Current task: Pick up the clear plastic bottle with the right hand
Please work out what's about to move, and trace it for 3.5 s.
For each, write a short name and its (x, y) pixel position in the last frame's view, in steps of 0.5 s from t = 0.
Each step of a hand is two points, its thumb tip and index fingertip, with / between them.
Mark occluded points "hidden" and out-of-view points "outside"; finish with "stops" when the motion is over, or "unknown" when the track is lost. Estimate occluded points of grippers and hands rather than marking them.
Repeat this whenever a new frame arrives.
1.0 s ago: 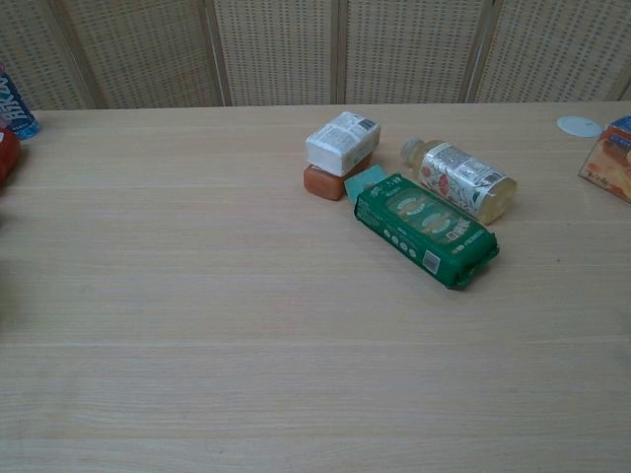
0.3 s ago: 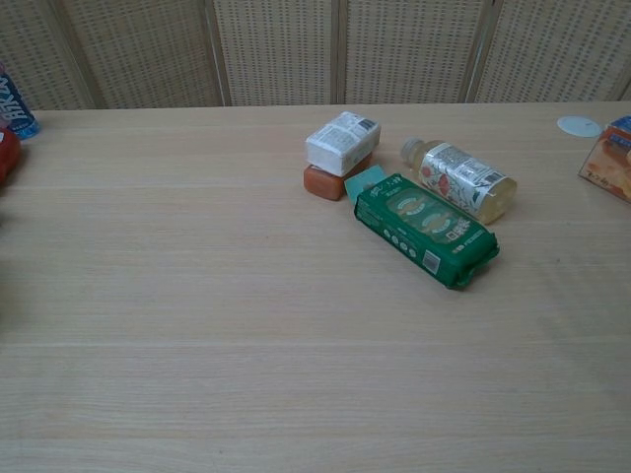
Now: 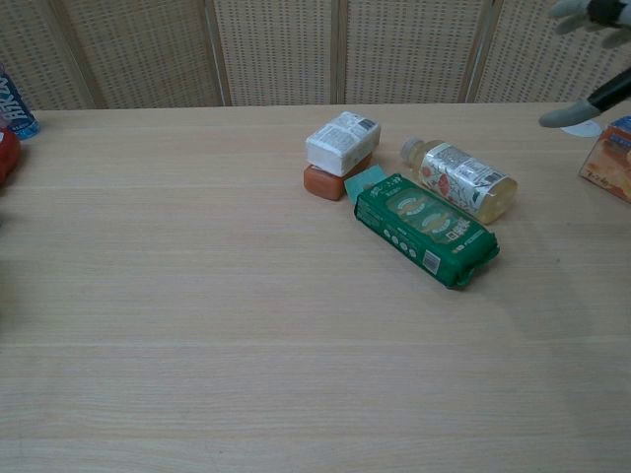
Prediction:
clear plastic bottle: (460, 179) (460, 179) (460, 179) (460, 179) (460, 179) (456, 170) (453, 131) (456, 88)
right robot hand: (541, 121)/(550, 14) (460, 156)/(470, 79) (452, 189)/(467, 123) (454, 201)/(470, 136) (461, 206)/(474, 149) (462, 198)/(475, 152) (458, 161)/(474, 111) (456, 122)/(479, 67)

